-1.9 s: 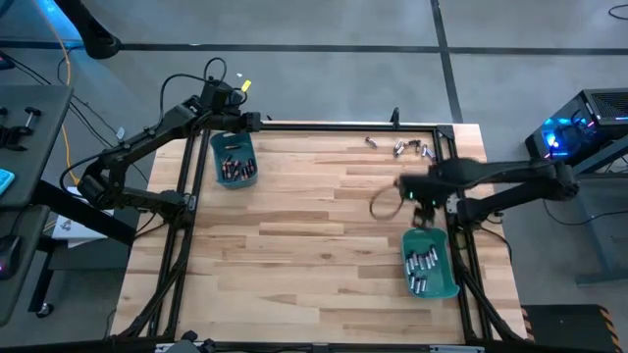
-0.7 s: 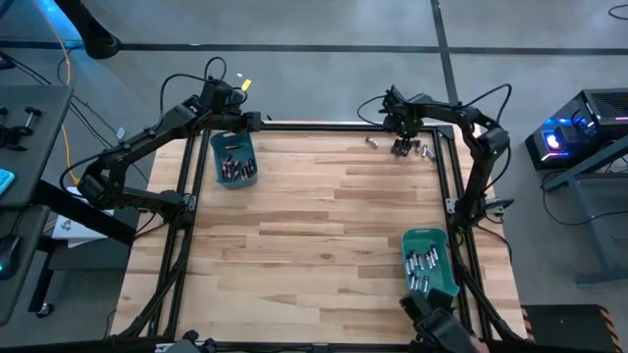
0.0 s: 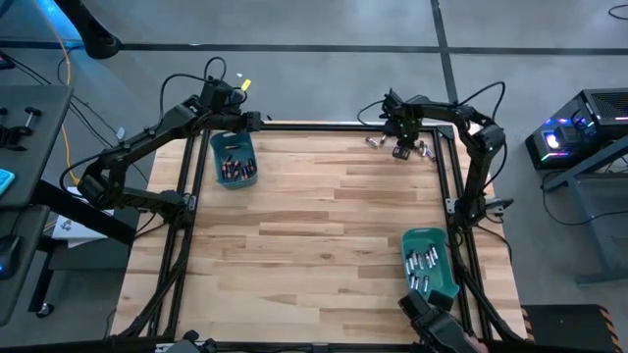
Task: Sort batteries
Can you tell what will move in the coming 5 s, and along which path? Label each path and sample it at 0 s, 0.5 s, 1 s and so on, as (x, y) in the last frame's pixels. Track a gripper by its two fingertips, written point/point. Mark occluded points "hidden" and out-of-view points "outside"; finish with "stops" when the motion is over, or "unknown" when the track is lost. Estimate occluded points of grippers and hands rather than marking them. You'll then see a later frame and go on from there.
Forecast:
dark battery: hidden hidden (328, 112) (326, 112) (323, 114) (307, 124) hidden hidden hidden hidden (232, 157)
robot's left gripper: (257, 124)/(263, 124) (257, 123)/(264, 124) (300, 112)/(303, 118) (326, 114)/(329, 123) (328, 114)/(329, 116) (299, 129)/(300, 130) (221, 157)/(223, 157) (232, 162)/(234, 163) (240, 162)/(243, 162) (238, 154)/(247, 153) (248, 124)/(255, 123)
robot's right gripper: (408, 147)/(409, 144) (403, 146)/(403, 146) (339, 111)/(340, 110) (327, 107)/(327, 107) (327, 108)/(327, 108) (335, 96)/(336, 90) (337, 93)/(338, 86) (337, 93)/(338, 86) (337, 93)/(338, 87) (346, 90)/(349, 86) (405, 128)/(418, 124)

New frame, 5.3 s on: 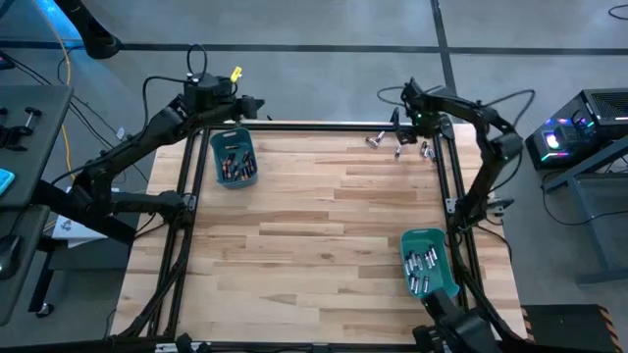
silver battery: (398, 151) (398, 151) (398, 151) (398, 151) (398, 151) hidden hidden hidden hidden (383, 145) (383, 145)
slim dark battery: (424, 150) (424, 150) (424, 150) (424, 150) (424, 150) hidden hidden hidden hidden (291, 106) (290, 85)
robot's left gripper: (257, 102)/(264, 102) (262, 107)/(269, 108) (264, 109)/(270, 110) (264, 108)/(270, 110) (264, 108)/(270, 110) (263, 108)/(270, 110) (263, 108)/(270, 110) (263, 108)/(270, 110) (263, 108)/(270, 110) (267, 111)/(274, 114) (298, 99)/(301, 108)
robot's right gripper: (414, 143)/(426, 139) (412, 146)/(423, 141) (428, 143)/(428, 143) (424, 147)/(424, 147) (424, 149)/(424, 149) (408, 152)/(409, 151) (387, 159)/(396, 155) (373, 153)/(383, 152) (364, 164)/(365, 163) (296, 133)/(296, 132) (292, 90)/(292, 89)

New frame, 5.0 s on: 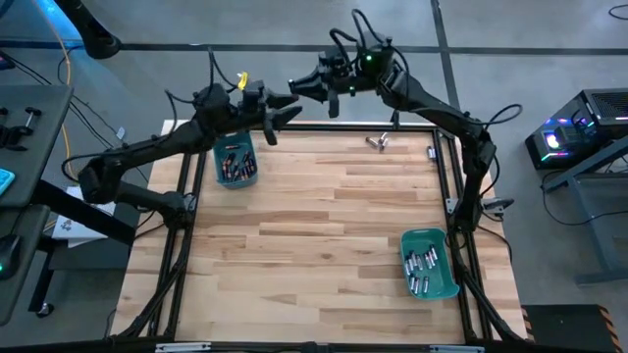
silver battery: (371, 142) (371, 142) (371, 142) (371, 142) (371, 142) (371, 142) (371, 142) (371, 142) hidden (359, 147) (343, 167)
slim dark battery: (290, 85) (293, 99) (295, 111) hidden hidden hidden (234, 165) stops
robot's left gripper: (298, 99)/(301, 108) (298, 91)/(300, 96) (289, 124)/(290, 125) (236, 168)/(237, 168) (231, 171)/(234, 171) (229, 166)/(237, 166) (251, 108)/(257, 111) (268, 95)/(272, 100) (275, 114)/(278, 119) stops
robot's right gripper: (292, 90)/(292, 89) (292, 93)/(292, 91) (299, 79)/(299, 71) (306, 72)/(307, 65) (323, 91)/(324, 86) (370, 137)/(372, 131) (386, 197)/(387, 191) (371, 194)/(381, 193) (369, 146)/(382, 148) (373, 144)/(385, 146) (379, 147)/(383, 147)

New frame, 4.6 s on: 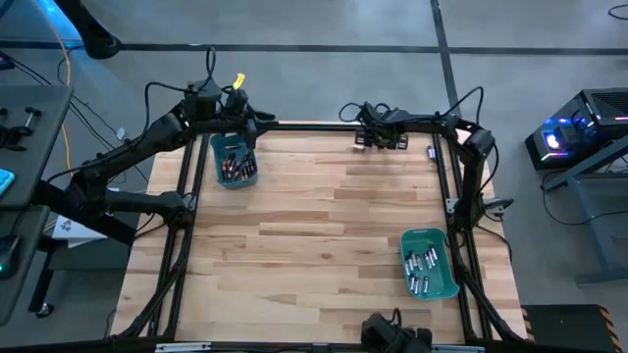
silver battery: (359, 147) (339, 173) (321, 196) (303, 217) (287, 235) hidden (296, 243) (342, 218) (402, 219) (422, 240) hidden
robot's left gripper: (275, 118)/(278, 123) (275, 118)/(278, 124) (271, 137)/(273, 144) (281, 207)/(277, 215) (287, 225)/(283, 235) (282, 237)/(277, 248) (280, 247)/(280, 249) (322, 225)/(322, 227) (400, 213)/(400, 216) (419, 251)/(418, 254) (412, 245)/(411, 251)
robot's right gripper: (373, 145)/(384, 147) (381, 147)/(383, 147) (378, 157)/(379, 156) (379, 197)/(380, 197) (438, 275)/(439, 274) (434, 277)/(437, 275) (421, 271)/(431, 265) (412, 227)/(419, 218) (421, 189)/(426, 177) stops

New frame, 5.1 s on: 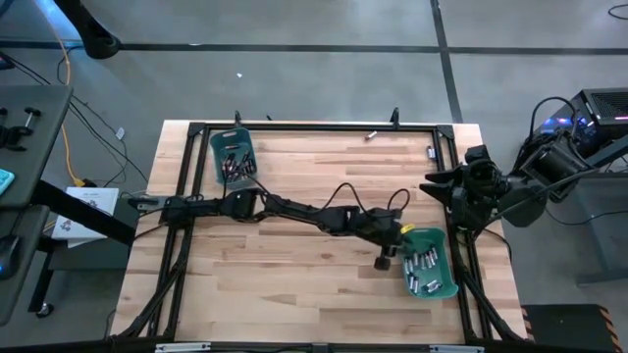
robot's left gripper: (413, 246)/(412, 254) (411, 194)/(411, 206) (344, 144)/(346, 151) (332, 132)/(333, 137) (324, 120)/(324, 125) (322, 129)/(322, 133) (325, 126)/(325, 130) (313, 108)/(314, 111) (329, 105)/(329, 109) stops
robot's right gripper: (420, 187)/(426, 178) (423, 176)/(431, 169) (406, 192)/(418, 189) (372, 150)/(382, 151) (362, 132)/(372, 135) (366, 139)/(377, 143) (373, 147)/(374, 146) (371, 167)/(371, 166) (423, 253)/(424, 253) (428, 276)/(429, 276) (421, 275)/(424, 275)

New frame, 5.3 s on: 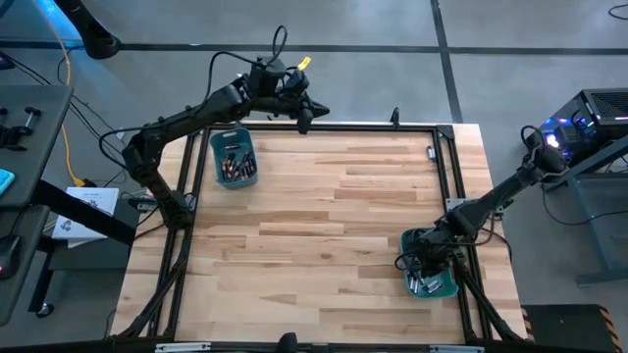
robot's right gripper: (423, 278)/(429, 277) (403, 213)/(409, 213) (397, 155)/(405, 153) (417, 154)/(428, 149) (433, 149)/(433, 149) (425, 158)/(425, 158) (421, 159)/(424, 157) (415, 154)/(424, 149) (420, 153)/(425, 149) (435, 155)/(435, 155) (420, 155)/(420, 155)

